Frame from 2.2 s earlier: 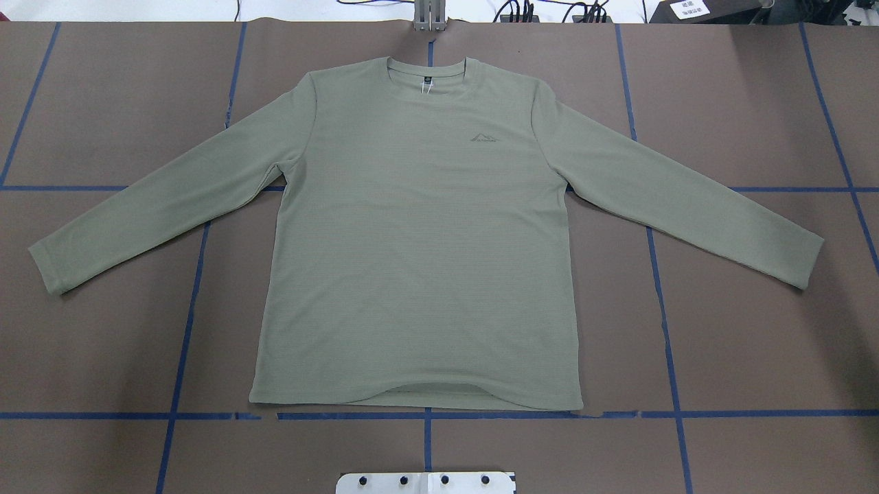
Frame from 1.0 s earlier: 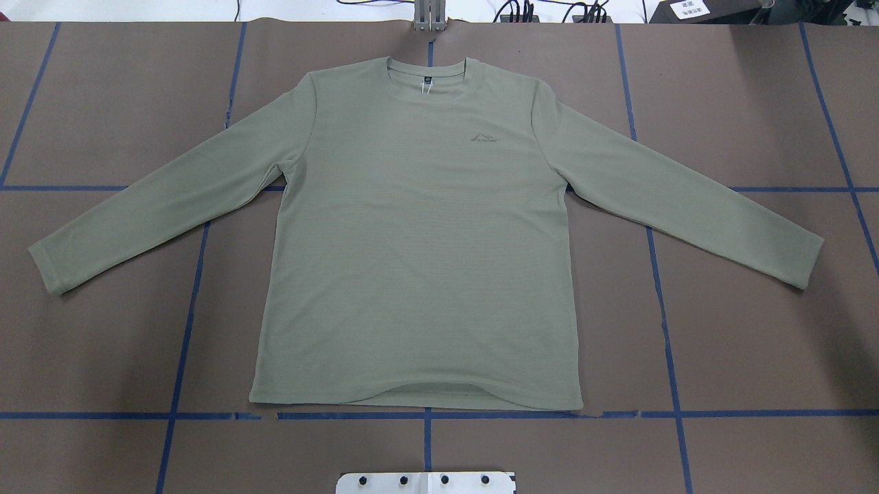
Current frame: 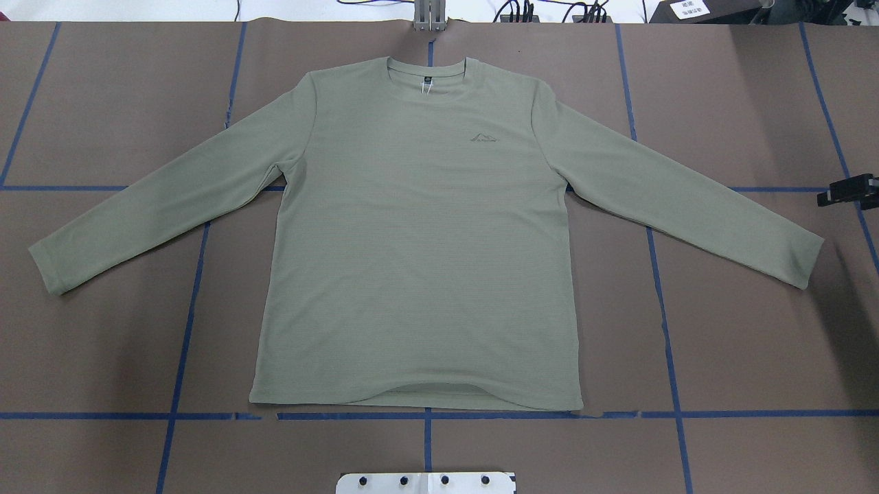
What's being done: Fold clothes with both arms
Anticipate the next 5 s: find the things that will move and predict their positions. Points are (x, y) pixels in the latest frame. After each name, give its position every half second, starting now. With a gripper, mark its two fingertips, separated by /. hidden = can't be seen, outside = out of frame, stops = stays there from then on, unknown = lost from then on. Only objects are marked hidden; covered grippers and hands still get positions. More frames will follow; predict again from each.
green long-sleeve shirt: (423, 231) (423, 231) (423, 231) (423, 231) (423, 231) (423, 231) (418, 228) (406, 228) (392, 228) (386, 228) (386, 232)
robot's right gripper: (806, 207)/(845, 210) (796, 223)/(831, 225) (796, 231)/(829, 233) (802, 237)/(826, 238) (807, 233)/(809, 233) (796, 218)/(798, 218) (768, 159)/(770, 159) (654, 98)/(656, 99) (523, 19)/(525, 19) (426, 48)/(429, 49) (376, 87)/(378, 87)

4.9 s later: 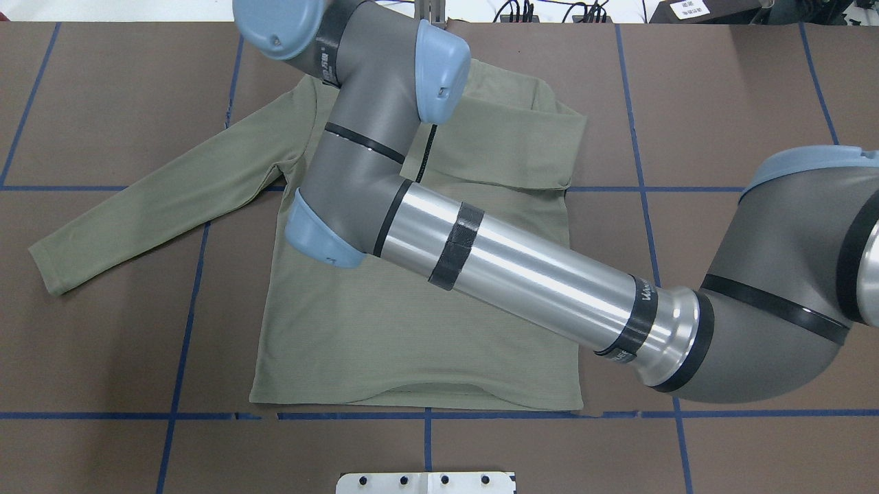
robot's left gripper: outside outside outside outside outside outside outside outside/(30, 236) (18, 246)/(51, 246) (26, 244)/(57, 245) (30, 245)/(55, 245)
robot's right gripper: (385, 85)/(387, 85) (351, 101)/(353, 101) (331, 104)/(335, 103) (296, 92)/(342, 89) (351, 75)/(407, 76) (495, 64)/(551, 62) (621, 77)/(675, 68) (651, 85)/(705, 74) stops

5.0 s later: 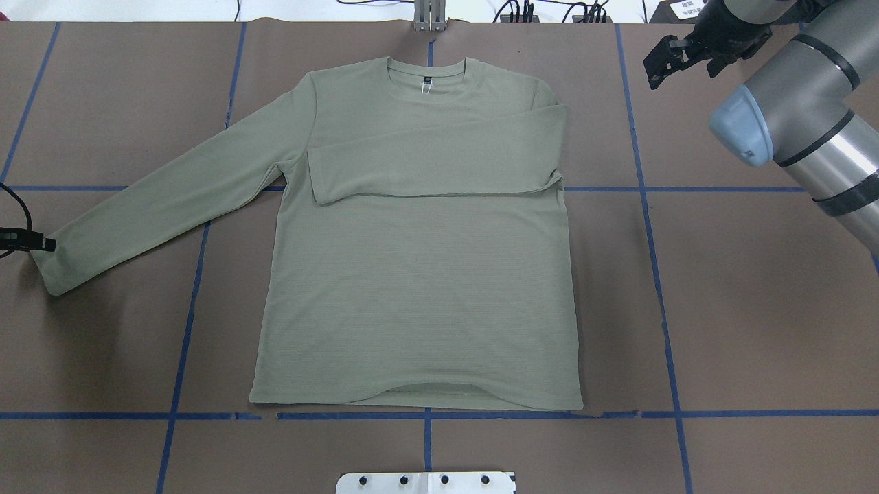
green long-sleeve shirt: (386, 235) (386, 235) (387, 235) (397, 234) (407, 233) (416, 234) (420, 236) stops
robot's left gripper: (30, 245)/(55, 245) (39, 246)/(49, 246) (57, 241)/(58, 241) (120, 192)/(122, 192) (223, 124)/(225, 124) (354, 74)/(356, 74) (444, 94)/(446, 94) (491, 140)/(493, 140) (518, 173)/(520, 173) (521, 174)/(530, 174) (471, 154)/(517, 151)

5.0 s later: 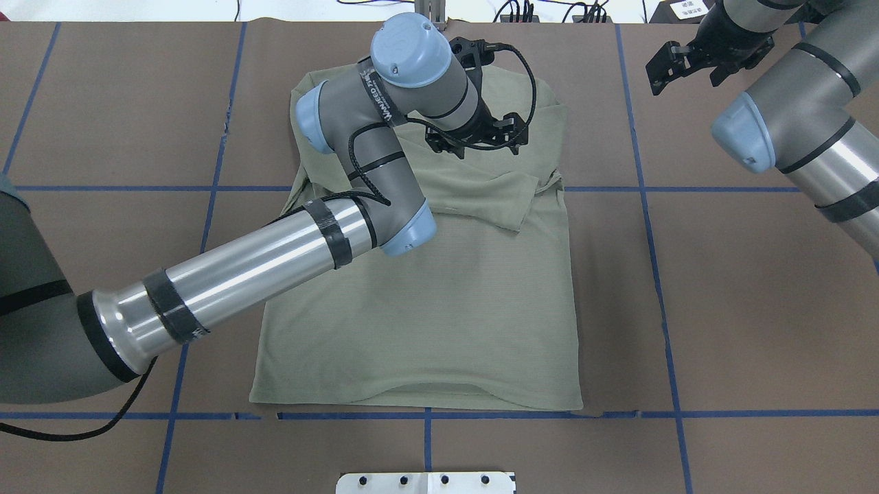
robot's left gripper: (466, 155)/(512, 152) (373, 180)/(419, 183) (274, 229)/(319, 233) (231, 305)/(274, 305) (242, 369)/(283, 365) (246, 385)/(285, 383) (253, 390)/(284, 388) (255, 394)/(285, 393) (273, 394)/(276, 393) (282, 388)/(285, 387) (280, 374)/(283, 373)
robot's right gripper: (654, 93)/(708, 85) (618, 166)/(675, 167) (573, 282)/(629, 291) (584, 350)/(636, 363) (584, 356)/(636, 370) (584, 356)/(636, 370) (585, 356)/(636, 370) (585, 356)/(636, 370) (586, 356)/(637, 371) (602, 361)/(650, 389) (591, 376)/(633, 410)

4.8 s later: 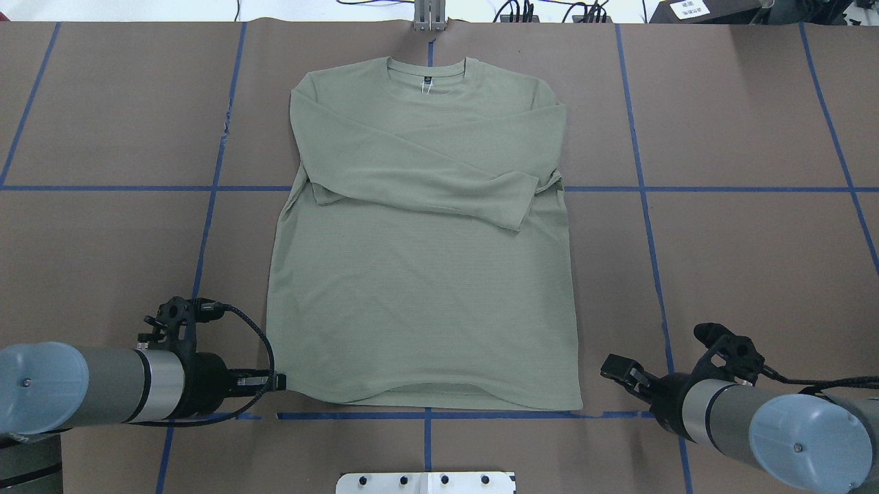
green long-sleeve shirt: (426, 237) (426, 237) (426, 237) (426, 237) (426, 237) (426, 239) (427, 268) (429, 298) (427, 270) (424, 242) (423, 228)
robot's left gripper: (282, 380)/(285, 380) (279, 370)/(281, 370) (279, 369)/(282, 369) (277, 368)/(279, 368) (274, 368)/(277, 367) (274, 369)/(276, 368) (246, 415)/(249, 415) (265, 369)/(268, 369) (273, 199)/(276, 199) (281, 145)/(283, 145) (289, 156)/(292, 156)
robot's right gripper: (604, 371)/(648, 404) (567, 374)/(607, 408) (553, 375)/(591, 404) (554, 381)/(589, 405) (562, 391)/(574, 399) (573, 392)/(574, 393) (621, 415)/(623, 417) (629, 364)/(632, 366) (591, 219)/(594, 221) (566, 141)/(568, 142) (549, 132)/(551, 132)

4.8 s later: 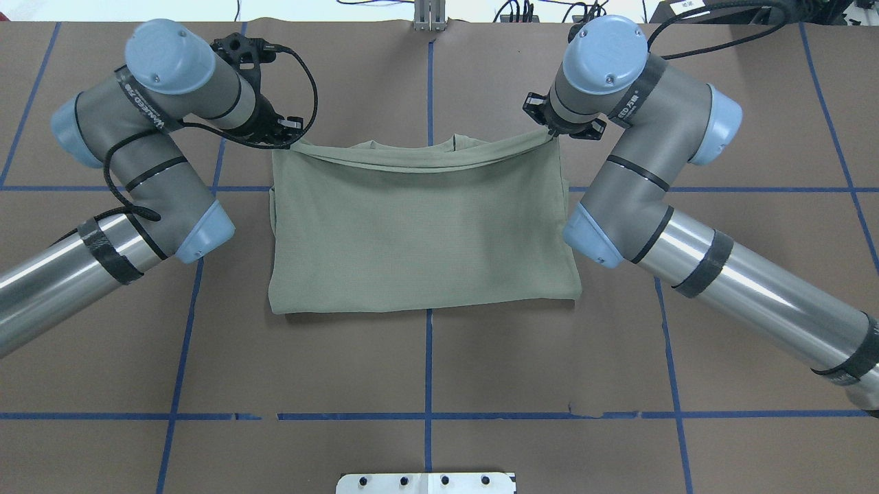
green long-sleeve shirt: (423, 228) (423, 228) (423, 228) (423, 228) (423, 228) (423, 228) (423, 228) (423, 228) (423, 228) (378, 216) (324, 203)
robot's left gripper: (285, 145)/(288, 145) (294, 166)/(297, 166) (289, 168)/(300, 168) (251, 181)/(293, 184) (225, 242)/(270, 245) (250, 289)/(294, 288) (263, 303)/(302, 303) (285, 306)/(296, 307) (285, 304)/(287, 304) (220, 235)/(222, 235) (176, 136)/(178, 137)
robot's right gripper: (553, 131)/(555, 132) (550, 134)/(552, 134) (547, 132)/(561, 137) (535, 118)/(578, 130) (534, 117)/(580, 131) (536, 119)/(582, 132) stops

